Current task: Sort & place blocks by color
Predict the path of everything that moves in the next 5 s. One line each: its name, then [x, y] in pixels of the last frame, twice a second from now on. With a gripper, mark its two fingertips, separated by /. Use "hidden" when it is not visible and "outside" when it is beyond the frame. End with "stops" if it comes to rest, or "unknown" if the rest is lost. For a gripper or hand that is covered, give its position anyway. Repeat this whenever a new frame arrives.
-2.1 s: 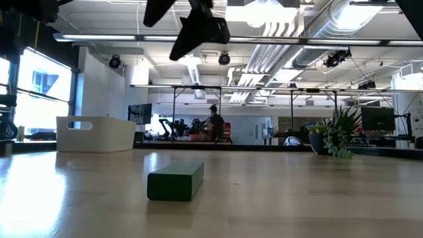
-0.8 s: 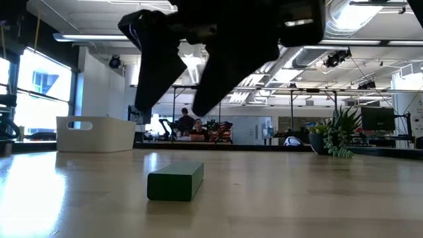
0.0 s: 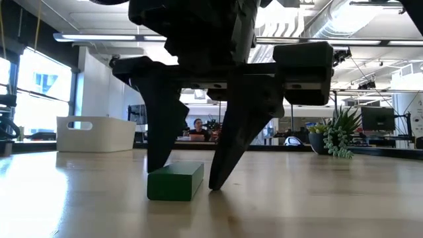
green block: [176, 180] [170, 178] [159, 134] [152, 86] [149, 51] [147, 46] [151, 51] [152, 65] [151, 82] [138, 95] [126, 103]
robot's left gripper: outside outside [64, 32]/outside [116, 59]/[112, 28] [135, 66]/[137, 39] [141, 60]/[142, 43] [145, 59]/[145, 52] [147, 70]/[147, 66] [148, 86]/[149, 83] [134, 102]/[136, 100] [120, 98]/[122, 98]
robot's right gripper: [213, 194]/[158, 180] [195, 191]/[181, 188] [161, 140]/[159, 137] [155, 67]/[158, 68] [146, 47]/[151, 48] [144, 50]/[150, 50] [146, 53]/[152, 54] [147, 63]/[159, 64] [169, 82]/[180, 82] [177, 90]/[186, 90] [180, 92]/[188, 91]

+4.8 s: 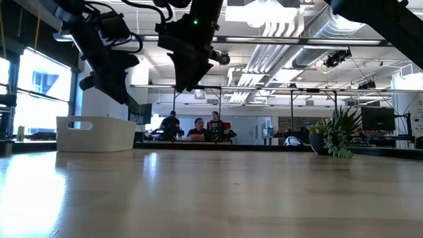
green block: [130, 103] [121, 106] [118, 116] hidden hidden hidden hidden hidden hidden hidden hidden
red block: hidden hidden hidden hidden hidden hidden hidden hidden [409, 212] [253, 155] [166, 76]
robot's left gripper: [125, 101]/[127, 101] [115, 101]/[117, 100] [113, 101]/[118, 100] [118, 96]/[123, 94] [143, 76]/[146, 69] [147, 66]/[149, 56] [144, 63]/[147, 52] [138, 55]/[139, 41] [134, 52]/[135, 37] stops
robot's right gripper: [180, 92]/[188, 91] [182, 93]/[190, 93] [193, 94]/[204, 96] [207, 85]/[218, 90] [236, 61]/[235, 72] [367, 47]/[302, 67] outside outside/[419, 199] outside [279, 171]/[264, 163] [173, 85]/[178, 84]

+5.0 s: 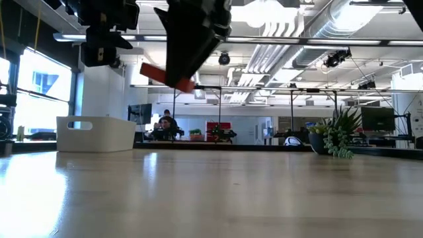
red block: [167, 77] [157, 61] [153, 62] [152, 63] [123, 66] hidden hidden hidden hidden hidden hidden
robot's left gripper: [134, 50]/[137, 35] [135, 52]/[138, 37] [144, 65]/[150, 51] [148, 70]/[152, 61] [140, 71]/[141, 67] [27, 32]/[27, 26] outside outside outside outside outside
robot's right gripper: [175, 88]/[180, 87] [160, 68]/[165, 67] [155, 69]/[158, 67] [157, 70]/[160, 68] [156, 72]/[162, 67] [156, 71]/[164, 68] [152, 71]/[162, 69] [151, 71]/[162, 71] [148, 71]/[161, 73] [141, 67]/[157, 73] [98, 36]/[121, 54]

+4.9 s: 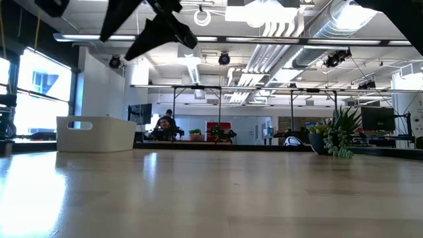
robot's left gripper: outside [65, 9]/outside [77, 44]/[61, 31] [81, 50]/[66, 37] stops
robot's right gripper: [107, 44]/[129, 60] [89, 21]/[112, 43] outside/[159, 6] outside [265, 14]/[269, 17] [308, 26]/[309, 37] [317, 45]/[314, 57] [324, 54]/[321, 66] [323, 74]/[322, 85] stops

